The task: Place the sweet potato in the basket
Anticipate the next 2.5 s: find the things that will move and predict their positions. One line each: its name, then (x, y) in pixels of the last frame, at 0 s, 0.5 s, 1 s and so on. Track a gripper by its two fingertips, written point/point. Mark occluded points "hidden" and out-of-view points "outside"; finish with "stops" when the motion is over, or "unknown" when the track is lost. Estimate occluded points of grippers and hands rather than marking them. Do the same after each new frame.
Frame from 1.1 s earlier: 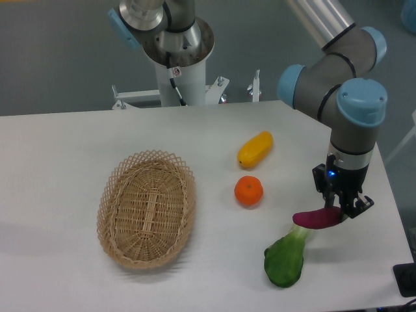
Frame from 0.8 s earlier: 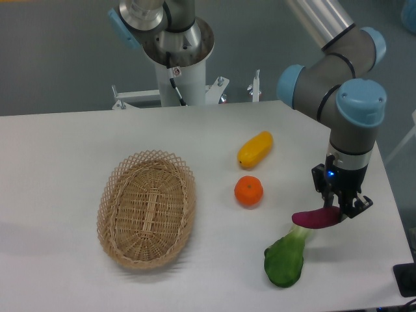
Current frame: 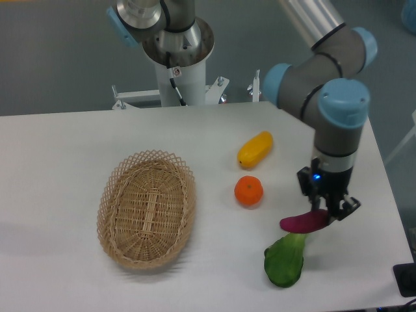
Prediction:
purple sweet potato: (306, 222) (246, 244) (185, 220) (159, 209) (159, 201) (159, 200)
gripper: (327, 217)/(323, 214) (262, 239)/(258, 237) (204, 210)/(201, 208) (178, 204)/(175, 200) (182, 214)/(160, 191) (211, 224)/(183, 203)

